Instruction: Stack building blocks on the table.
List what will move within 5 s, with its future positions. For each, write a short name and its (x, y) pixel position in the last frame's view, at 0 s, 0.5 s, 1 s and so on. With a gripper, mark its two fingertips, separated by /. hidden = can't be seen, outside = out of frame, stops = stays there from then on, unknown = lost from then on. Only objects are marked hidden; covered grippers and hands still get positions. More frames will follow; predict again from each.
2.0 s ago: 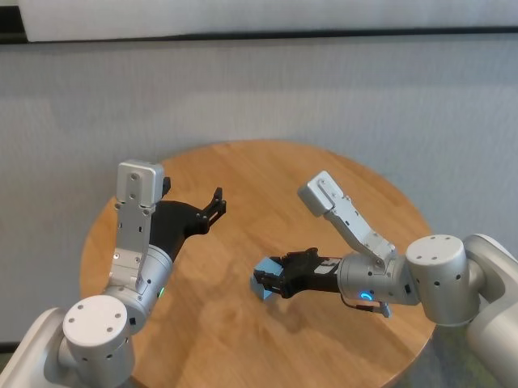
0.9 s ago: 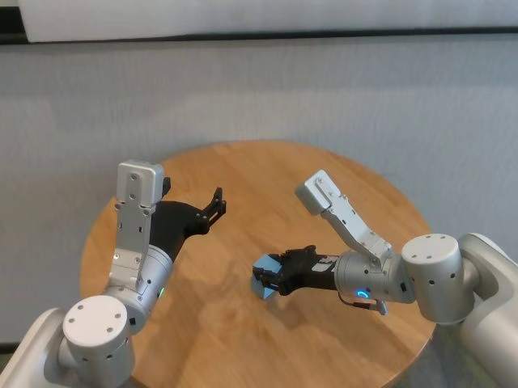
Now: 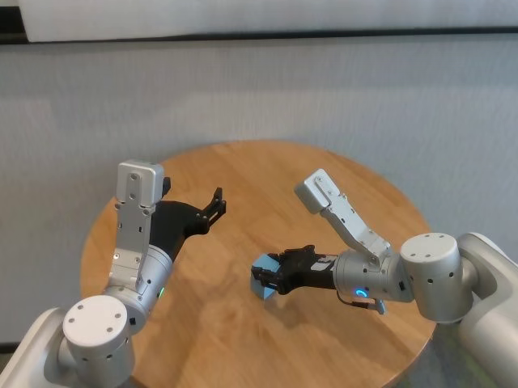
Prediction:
robot's left gripper: (167, 175)/(216, 185) (167, 175)/(216, 185) (167, 175)/(216, 185) (167, 175)/(216, 185) (167, 175)/(216, 185) (167, 175)/(216, 185) (167, 175)/(216, 185) (167, 175)/(216, 185) (167, 175)/(216, 185) (166, 176)/(215, 185) (151, 183)/(201, 190)
robot's right gripper: (251, 278)/(265, 266) (246, 282)/(269, 262) (244, 283)/(273, 257) (254, 264)/(285, 238) (276, 232)/(311, 206) (289, 215)/(328, 190) (290, 215)/(329, 188) (294, 211)/(333, 185) (305, 201)/(346, 177) (309, 201)/(351, 178) (310, 200)/(352, 177)

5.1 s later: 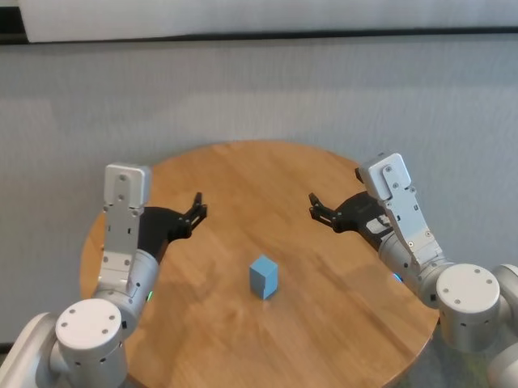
robot's left gripper: (145, 187)/(194, 193) (131, 202)/(180, 205) (128, 210)/(177, 211) (133, 215)/(180, 215) (130, 225)/(177, 227) (119, 234)/(166, 235) (121, 231)/(166, 234) (123, 233)/(167, 236) stops

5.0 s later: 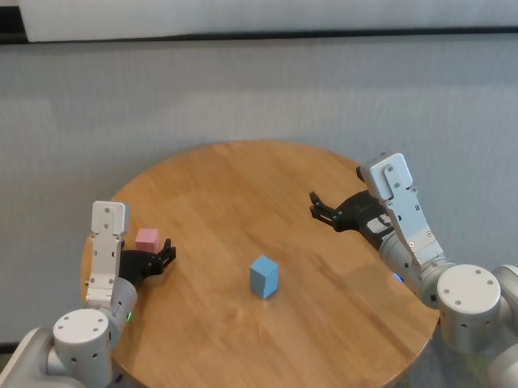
pink cube: (147, 241) (147, 241) (147, 241) (147, 241) (146, 241) (144, 241) (143, 241) (149, 238) (146, 230) (155, 223) (179, 228)
robot's left gripper: (120, 235)/(164, 238) (120, 233)/(163, 236) (119, 232)/(162, 235) (121, 232)/(161, 234) (127, 232)/(155, 234) (132, 233)/(151, 234) (133, 233)/(151, 234) (136, 229)/(154, 231) (134, 219)/(153, 222) (150, 214)/(169, 216) (175, 219)/(193, 222)

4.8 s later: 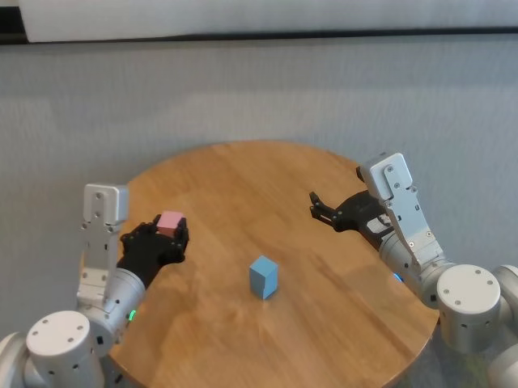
pink cube: (170, 225) (192, 234) (204, 234) (215, 238) (232, 236) (244, 246) (258, 250) (268, 260) (267, 262) (264, 259) (263, 257)
robot's left gripper: (166, 216)/(185, 219) (185, 223)/(203, 227) (198, 224)/(216, 229) (211, 226)/(229, 231) (228, 227)/(245, 232) (242, 233)/(259, 241) (258, 240)/(274, 248) (265, 247)/(281, 256) (262, 248)/(278, 256) (259, 244)/(275, 253) (259, 243)/(275, 252)

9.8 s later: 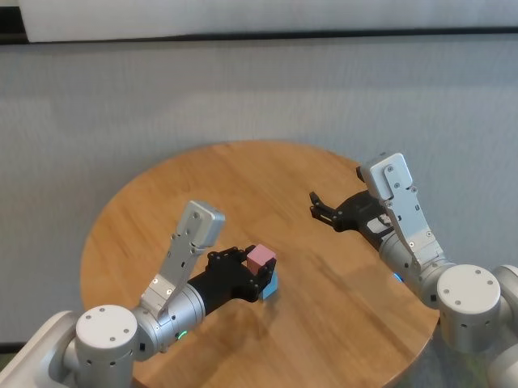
robot's left gripper: (257, 246)/(275, 257) (253, 240)/(280, 257) (242, 224)/(279, 244) (216, 201)/(259, 217) (196, 188)/(242, 203) (185, 189)/(232, 201) (190, 190)/(236, 201) (201, 188)/(248, 202) (203, 187)/(249, 203) (197, 184)/(242, 200) (191, 183)/(237, 199)
robot's right gripper: (311, 199)/(353, 176) (311, 199)/(353, 176) (311, 199)/(353, 176) (311, 199)/(353, 176) (311, 199)/(353, 176) (308, 198)/(350, 175) (295, 196)/(337, 171) (290, 194)/(332, 168) (302, 191)/(345, 167) (311, 193)/(355, 169) (309, 195)/(353, 172)

